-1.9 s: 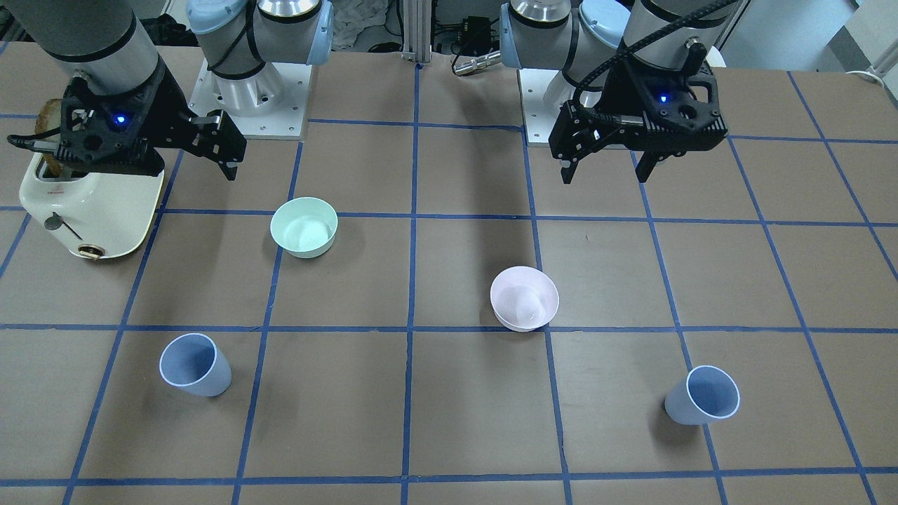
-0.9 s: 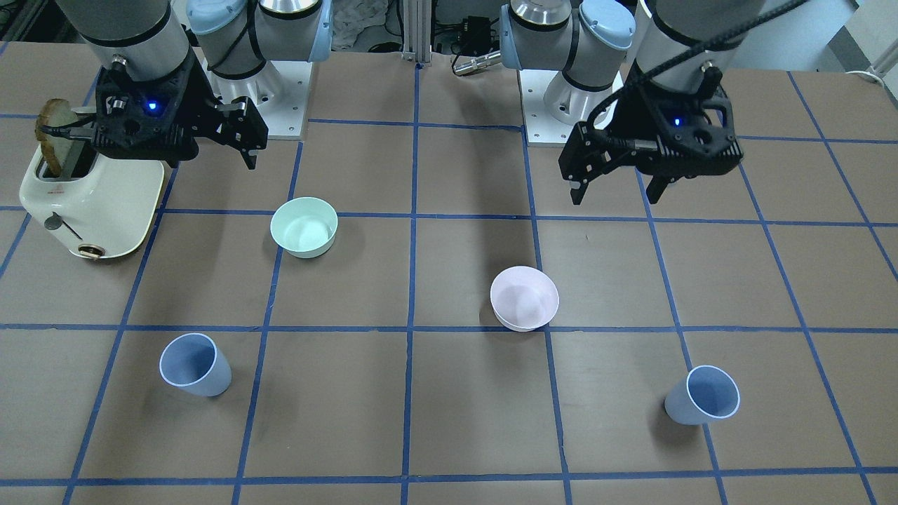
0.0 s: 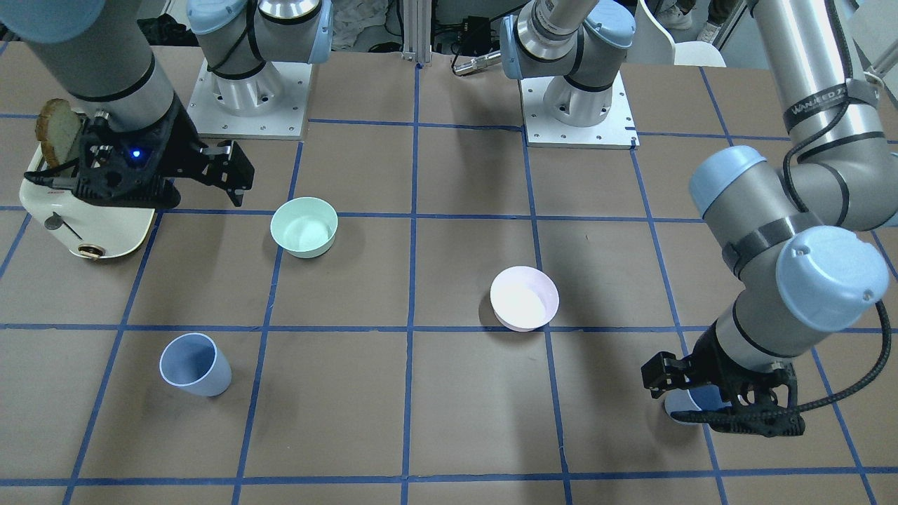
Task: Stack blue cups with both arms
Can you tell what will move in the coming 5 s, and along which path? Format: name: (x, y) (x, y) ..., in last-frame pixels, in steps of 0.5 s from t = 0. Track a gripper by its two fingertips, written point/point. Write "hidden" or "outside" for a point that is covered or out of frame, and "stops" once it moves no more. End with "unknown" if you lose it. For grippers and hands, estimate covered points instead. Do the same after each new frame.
blue cup: (195, 365) (195, 365) (195, 365) (195, 365) (195, 365) (195, 363) (195, 360) (195, 356) (192, 353) (188, 350) (217, 328)
blue cup: (702, 396) (702, 396) (702, 396) (706, 397) (614, 355) (533, 326) (475, 309) (416, 292) (412, 291) stops
robot's left gripper: (716, 394)/(652, 390) (723, 390)/(664, 389) (702, 387)/(676, 387) (688, 382)/(685, 382) (615, 334)/(612, 334) (452, 288)/(449, 288) (391, 276)/(389, 276) (390, 283)/(387, 284) (388, 284)/(386, 284) (395, 285)/(378, 287) (440, 281)/(383, 289)
robot's right gripper: (237, 200)/(167, 197) (186, 285)/(114, 279) (179, 334)/(109, 335) (187, 356)/(121, 356) (194, 363)/(132, 361) (205, 361)/(146, 360) (209, 362)/(165, 362) (180, 359)/(177, 359) (169, 355)/(166, 355) (171, 352)/(168, 352) (169, 347)/(167, 347)

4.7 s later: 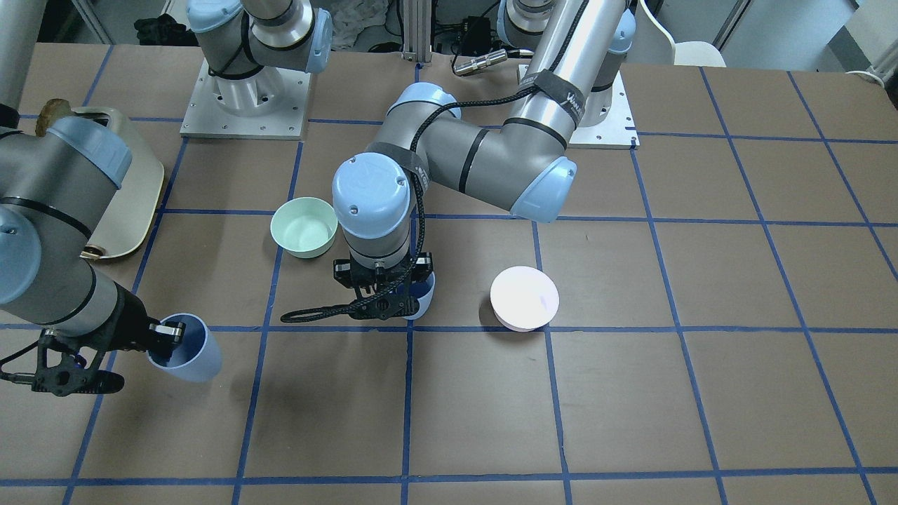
blue cup: (187, 348) (245, 310) (303, 272) (352, 263) (398, 260) (405, 262) (407, 265) stops
robot's left gripper: (406, 284)/(368, 287) (501, 272)/(436, 283) (657, 248)/(584, 251) (677, 231)/(604, 235) (666, 211)/(596, 215) (658, 191)/(590, 195) (661, 186)/(592, 190) stops
robot's right gripper: (170, 351)/(167, 351) (184, 333)/(181, 332) (272, 275)/(269, 275) (346, 253)/(344, 253) (377, 259)/(374, 258) (385, 263)/(382, 263) (385, 264)/(383, 263) (393, 268)/(376, 266) (401, 273)/(356, 268) (368, 285)/(305, 277) (317, 264)/(249, 256)

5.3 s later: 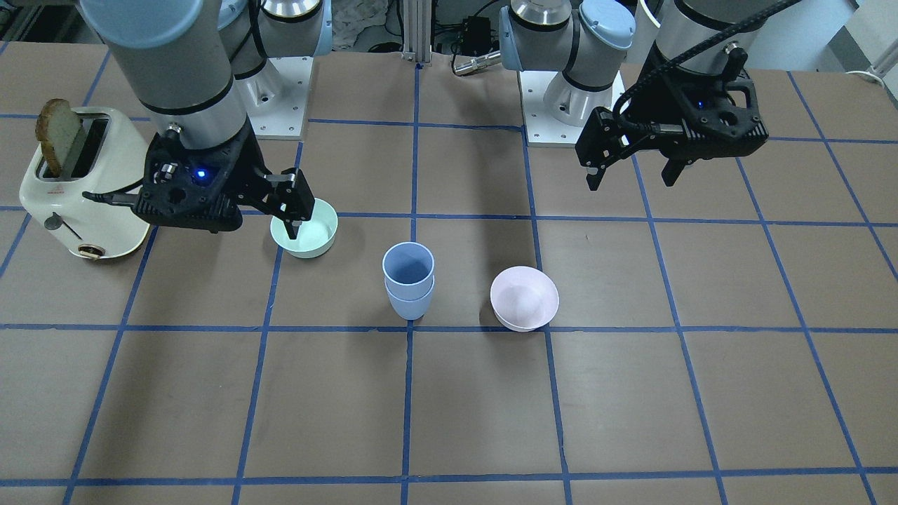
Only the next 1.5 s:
robot's right gripper: (294, 236)/(223, 230) (280, 215)/(208, 210) (268, 202)/(195, 197) (247, 185)/(174, 179)

